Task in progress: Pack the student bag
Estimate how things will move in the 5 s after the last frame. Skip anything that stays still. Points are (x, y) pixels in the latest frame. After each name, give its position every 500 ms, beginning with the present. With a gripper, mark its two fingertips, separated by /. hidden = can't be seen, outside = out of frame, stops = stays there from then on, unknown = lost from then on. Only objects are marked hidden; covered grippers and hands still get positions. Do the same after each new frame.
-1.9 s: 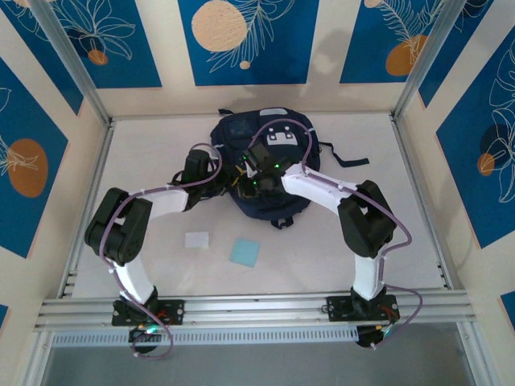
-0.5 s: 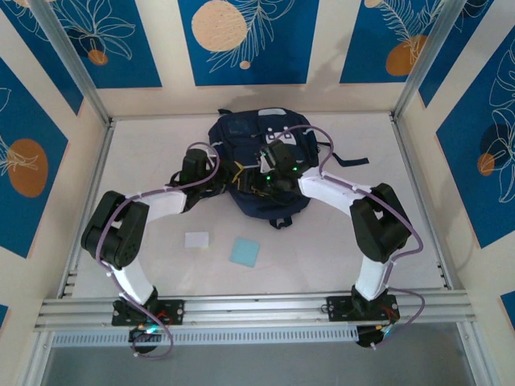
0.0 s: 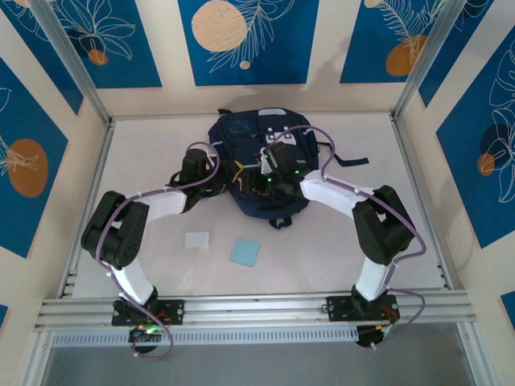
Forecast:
robot's left gripper: (243, 169)/(243, 168) (243, 169)/(243, 169) (242, 169)/(242, 168) (241, 170)/(242, 170) (239, 172)/(239, 172) (238, 171)/(239, 171) (248, 170)/(248, 169) (250, 177)/(253, 172) (248, 178)/(253, 173) (258, 178)/(258, 178) (259, 169)/(259, 169)
robot's right gripper: (242, 187)/(251, 189) (240, 187)/(249, 187) (239, 185)/(245, 186) (236, 185)/(243, 187) (237, 189)/(243, 189) (241, 187)/(242, 187) (252, 183)/(252, 183) (250, 191)/(263, 192) (253, 190)/(271, 191) (256, 189)/(274, 190) (252, 182)/(274, 185)

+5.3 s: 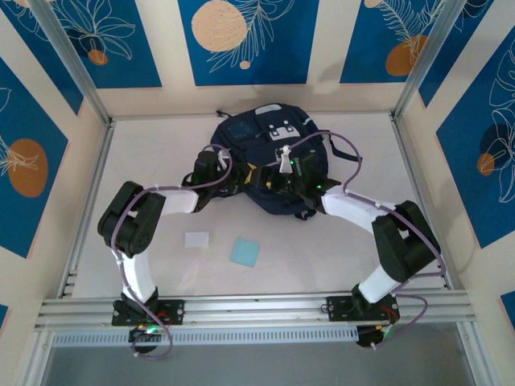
navy blue backpack: (271, 159) (271, 159) (271, 160) (270, 160) (270, 160) (270, 160) (272, 162) (272, 162) (268, 161) (258, 155) (262, 153)
robot's left gripper: (256, 171)/(256, 170) (259, 172)/(259, 172) (259, 168)/(259, 168) (258, 166)/(258, 166) (259, 166)/(259, 166) (259, 167)/(259, 167) (260, 172)/(260, 171) (258, 173)/(258, 173) (231, 169)/(243, 159) (223, 180)/(235, 168) (233, 177)/(234, 177)
robot's right gripper: (250, 177)/(265, 181) (254, 179)/(267, 183) (272, 181)/(290, 191) (254, 179)/(272, 185) (251, 184)/(267, 187) (266, 187)/(266, 187) (270, 196)/(271, 196) (287, 200)/(287, 200) (275, 189)/(276, 189) (240, 174)/(241, 174) (258, 189)/(258, 189)

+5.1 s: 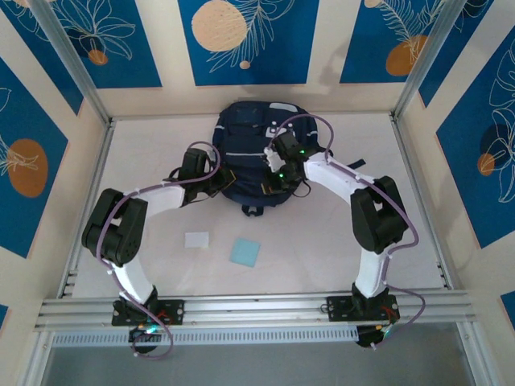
navy blue backpack: (262, 153) (263, 152) (271, 150) (236, 152) (218, 154) (219, 153) (221, 153) stops
robot's left gripper: (233, 177)/(233, 177) (228, 176)/(228, 176) (215, 170)/(216, 170) (206, 166)/(219, 153) (211, 187)/(224, 169) (220, 177)/(221, 177) (220, 178)/(221, 177) (219, 177)/(219, 176) (219, 183)/(229, 174) (211, 187)/(219, 183) (217, 192)/(223, 189)
robot's right gripper: (267, 190)/(268, 190) (306, 175)/(307, 175) (321, 153)/(321, 153) (273, 163)/(273, 163) (248, 166)/(248, 166) (254, 170)/(254, 169) (265, 150)/(265, 150) (266, 153)/(266, 153) (267, 144)/(281, 143) (241, 150)/(256, 153) (234, 163)/(248, 167)

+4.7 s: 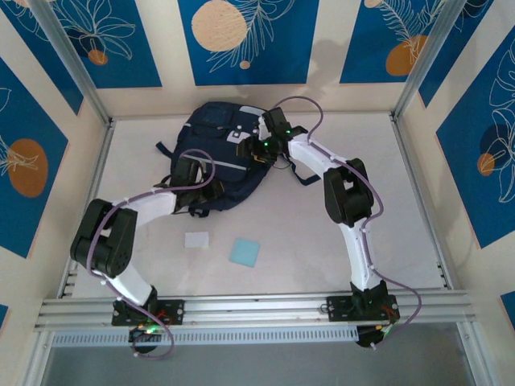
navy blue backpack: (224, 154) (224, 154) (224, 154) (224, 154) (234, 154) (244, 155) (242, 156) (239, 155) (238, 154) (240, 155) (244, 158)
robot's left gripper: (214, 192)/(220, 189) (218, 191)/(224, 188) (212, 191)/(223, 187) (210, 191)/(223, 187) (219, 187)/(231, 183) (218, 182)/(232, 179) (222, 183)/(236, 178) (223, 191)/(234, 184) (225, 191)/(231, 190) (230, 189)/(230, 189) (218, 182)/(218, 182)
robot's right gripper: (239, 154)/(254, 158) (230, 171)/(243, 175) (236, 168)/(250, 171) (241, 157)/(254, 160) (253, 157)/(253, 157) (261, 164)/(261, 164) (246, 168)/(246, 168) (245, 168)/(245, 168) (249, 169)/(250, 169) (253, 168)/(253, 169) (261, 167)/(261, 167)

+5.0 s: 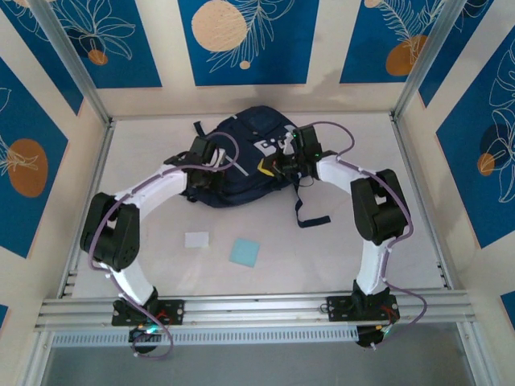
navy blue backpack: (244, 158) (245, 165) (246, 168) (247, 170) (247, 170) (248, 167) stops
light blue square notepad: (245, 253) (245, 253) (248, 255) (251, 257) (253, 257) (253, 257) (253, 257) (253, 257) (253, 257) (252, 257) (258, 249)
robot's left gripper: (218, 183)/(218, 183) (243, 189)/(243, 189) (268, 188)/(268, 188) (261, 194)/(261, 194) (212, 194)/(212, 194) (207, 180)/(207, 180) (197, 174)/(209, 177) (196, 171)/(222, 170) (199, 173)/(224, 170) stops
robot's right gripper: (261, 167)/(261, 167) (274, 154)/(277, 157) (285, 163)/(294, 173) (277, 178)/(278, 178) (280, 173)/(280, 173) (278, 166)/(278, 166) (278, 155)/(288, 160) (249, 213)/(271, 208) (245, 261)/(265, 241) (243, 267)/(264, 247) (251, 255)/(267, 244)

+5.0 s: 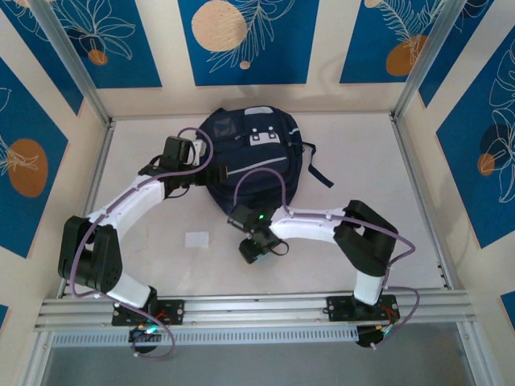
light blue square notepad: (258, 249) (299, 195) (319, 184) (309, 179) (286, 181) (274, 193) (276, 194) (278, 194) (277, 192) (272, 186) (259, 172)
robot's left gripper: (199, 174)/(223, 172) (226, 167)/(247, 175) (244, 173)/(257, 183) (251, 177)/(251, 178) (249, 160)/(250, 160) (252, 159)/(252, 159) stops
robot's right gripper: (252, 255)/(267, 243) (290, 198)/(309, 199) (317, 176)/(333, 185) (312, 176)/(325, 184) (274, 170)/(288, 176) (263, 162)/(281, 171) (270, 175)/(293, 181) (274, 193)/(293, 198) (280, 191)/(283, 192) (278, 188)/(279, 188) (265, 173)/(265, 173)

